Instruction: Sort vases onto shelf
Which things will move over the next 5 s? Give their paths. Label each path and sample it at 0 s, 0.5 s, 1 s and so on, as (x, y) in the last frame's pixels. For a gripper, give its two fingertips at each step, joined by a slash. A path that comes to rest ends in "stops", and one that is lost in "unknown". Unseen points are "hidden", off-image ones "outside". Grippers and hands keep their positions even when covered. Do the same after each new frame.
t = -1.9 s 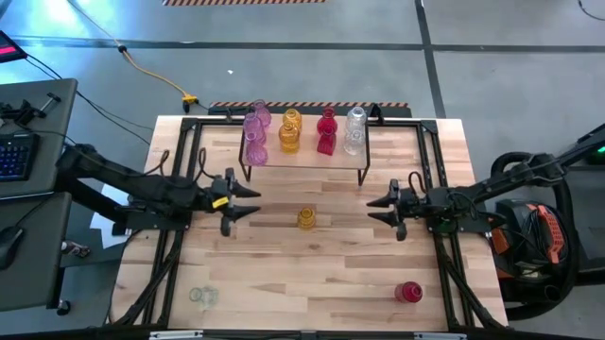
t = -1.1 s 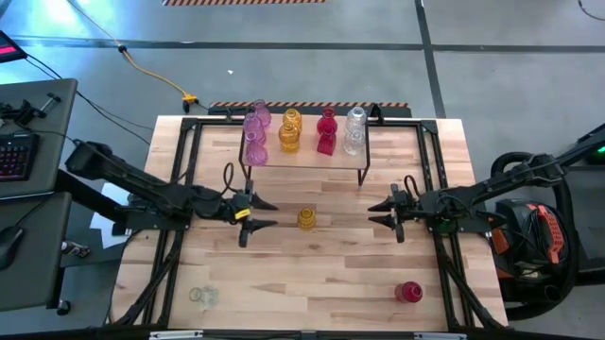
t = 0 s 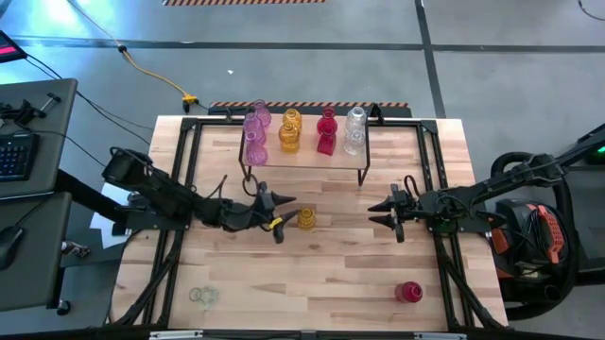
small amber glass vase: (306, 218) (306, 218) (306, 218) (306, 218) (306, 218) (306, 216) (306, 215) (306, 215) (303, 211) (295, 194) (290, 171)
robot's left gripper: (296, 199)/(300, 210) (298, 200)/(303, 215) (301, 202)/(307, 221) (306, 203)/(312, 221) (306, 202)/(312, 217) (306, 205)/(310, 215) (306, 205)/(310, 214) (306, 204)/(309, 213) (305, 201)/(308, 210) (296, 183)/(300, 192) (289, 156)/(294, 165)

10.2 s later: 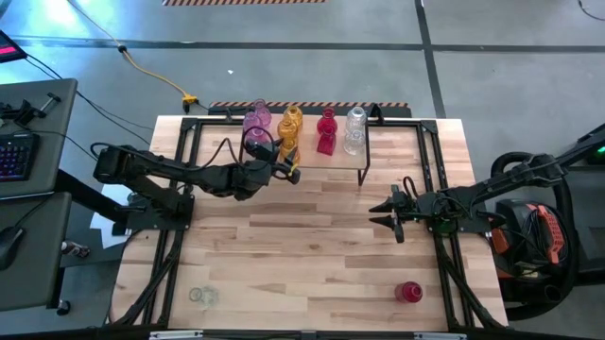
robot's left gripper: (285, 141)/(296, 149) (285, 140)/(297, 148) (285, 139)/(298, 148) (283, 138)/(298, 148) (284, 139)/(299, 149) (276, 142)/(292, 155) (255, 157)/(268, 174) (234, 183)/(239, 203) (239, 219)/(233, 239) (237, 223)/(229, 242) (236, 228)/(226, 247)
robot's right gripper: (369, 219)/(369, 212) (369, 219)/(369, 212) (369, 219)/(369, 212) (369, 219)/(369, 212) (369, 219)/(369, 212) (369, 219)/(369, 212) (369, 219)/(369, 212) (369, 219)/(369, 212) (370, 220)/(369, 212) (368, 210)/(367, 203) (377, 197)/(374, 192)

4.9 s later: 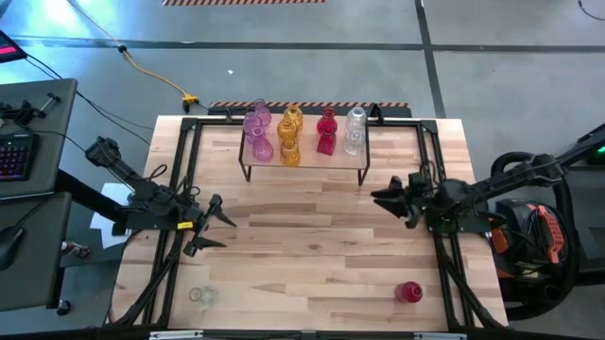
robot's right gripper: (374, 201)/(371, 195) (383, 190)/(378, 185) (393, 191)/(396, 188) (406, 230)/(413, 228) (420, 270)/(428, 267) (425, 282)/(433, 279) (418, 282)/(426, 279) (418, 290)/(425, 286) stops

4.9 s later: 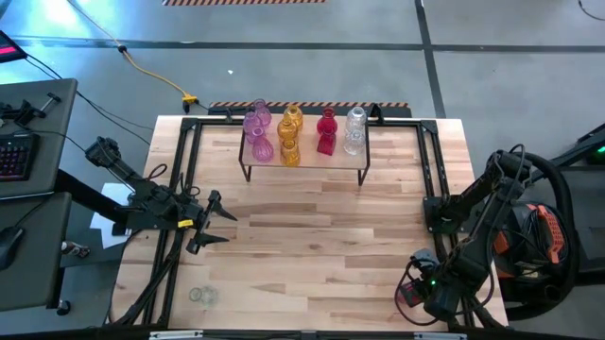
round red glass vase: (410, 292) (408, 291) (399, 281) (378, 255) (359, 221) (340, 187) (326, 168) (319, 167) (316, 185) (313, 214) (308, 234)
robot's right gripper: (417, 292)/(425, 288) (421, 291)/(422, 291) (412, 281)/(412, 281) (389, 256)/(389, 256) (371, 215)/(371, 215) (349, 176)/(349, 176) (331, 157)/(331, 157) (330, 157)/(330, 157) (327, 177)/(327, 177) (319, 208)/(319, 207) (312, 227)/(312, 227)

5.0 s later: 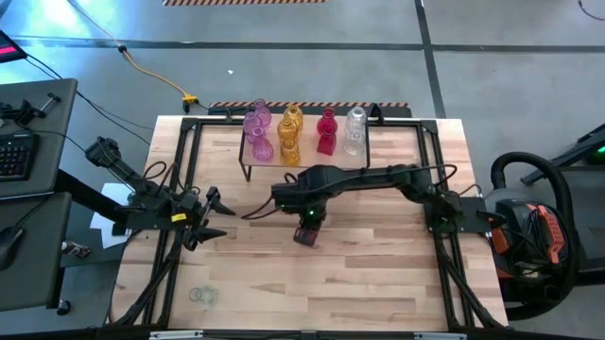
robot's left gripper: (235, 215)/(227, 234) (235, 216)/(227, 235) (235, 216)/(227, 235) (235, 217)/(227, 235) (237, 207)/(232, 226) (241, 202)/(238, 223) (263, 197)/(263, 219) (290, 204)/(288, 225) (309, 213)/(307, 232) (313, 229)/(307, 248) (313, 231)/(307, 250)
robot's right gripper: (312, 227)/(312, 227) (312, 233)/(312, 233) (312, 235)/(313, 231) (312, 229)/(313, 225) (317, 222)/(319, 218) (334, 198)/(336, 192) (366, 200)/(369, 193) (396, 186)/(399, 180) (398, 194)/(401, 189) stops

